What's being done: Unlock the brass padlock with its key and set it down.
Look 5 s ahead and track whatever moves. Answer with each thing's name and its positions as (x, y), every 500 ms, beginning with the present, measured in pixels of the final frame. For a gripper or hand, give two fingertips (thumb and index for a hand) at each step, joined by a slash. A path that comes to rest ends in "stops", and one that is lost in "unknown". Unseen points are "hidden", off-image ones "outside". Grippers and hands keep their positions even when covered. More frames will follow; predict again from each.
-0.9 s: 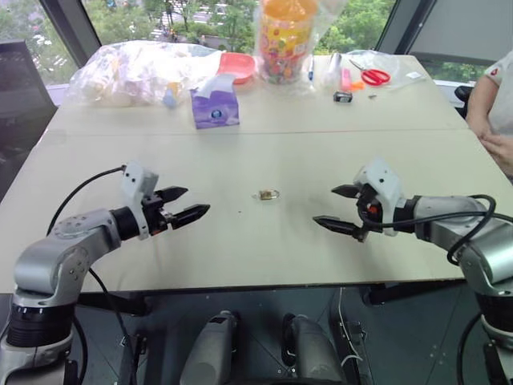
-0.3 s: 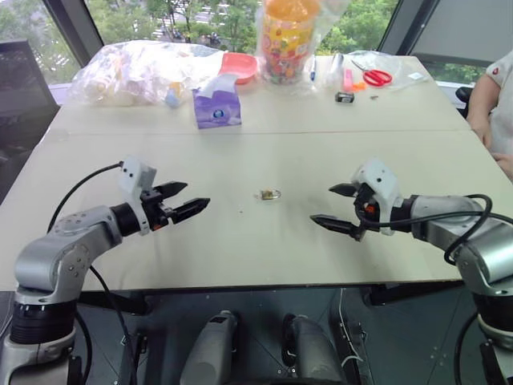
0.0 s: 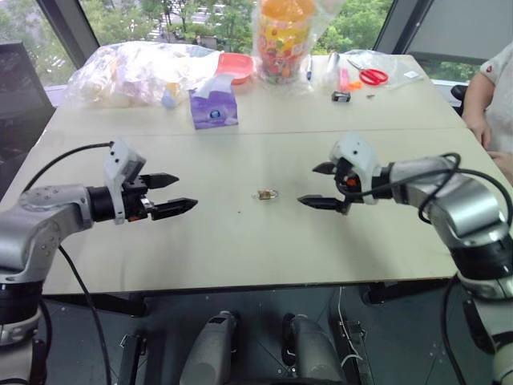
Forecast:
brass padlock: (267, 195) (265, 194) (260, 193) (258, 168) (247, 143) (246, 137) (247, 140) (248, 146) (245, 144) stops
small silver key: (255, 197) (253, 195) (248, 194) (246, 167) (231, 138) (230, 134) (233, 139) (234, 145) (230, 144) (228, 140) hidden
left gripper: (180, 178)/(198, 201) (194, 188)/(212, 212) (193, 187)/(213, 210) (198, 166)/(217, 182) (219, 133)/(229, 140) (230, 132)/(234, 135) (234, 137)/(236, 139) (236, 144)/(238, 148) (232, 141)/(238, 152) (238, 135)/(243, 145) (242, 137)/(246, 143)
right gripper: (312, 169)/(297, 199) (270, 173)/(263, 200) (257, 185)/(252, 202) (253, 161)/(251, 172) (238, 132)/(236, 146) (236, 127)/(234, 141) (238, 130)/(236, 144) (240, 137)/(238, 151) (237, 135)/(235, 149) (236, 132)/(234, 147) (236, 128)/(235, 150)

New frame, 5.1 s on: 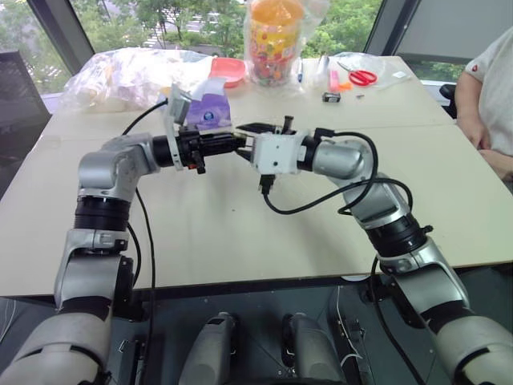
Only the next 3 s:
brass padlock: (244, 140) (244, 141) (247, 143) (244, 149) (251, 157) (279, 184) (292, 197)
left gripper: (242, 137)/(246, 143) (240, 139)/(244, 144) (244, 140)/(249, 145) (244, 144)/(248, 149) (251, 151)/(255, 156) (279, 179)/(283, 182) (294, 191)/(297, 193)
right gripper: (236, 128)/(236, 151) (272, 94)/(248, 140) (281, 97)/(255, 138) (275, 107)/(252, 148) (282, 123)/(261, 160) (319, 175)/(298, 202) (325, 183)/(300, 206)
hand on the left: (488, 144)/(479, 151) (487, 144)/(478, 151) (489, 144)/(479, 151) (491, 145)/(481, 152) (491, 146)/(482, 152) (497, 148)/(488, 155) (499, 148)/(491, 155)
hand on the right: (481, 150)/(483, 158) (481, 150)/(483, 158) (483, 151)/(484, 158) (483, 152)/(485, 159) (485, 151)/(486, 159) (490, 156)/(492, 163) (491, 156)/(494, 163)

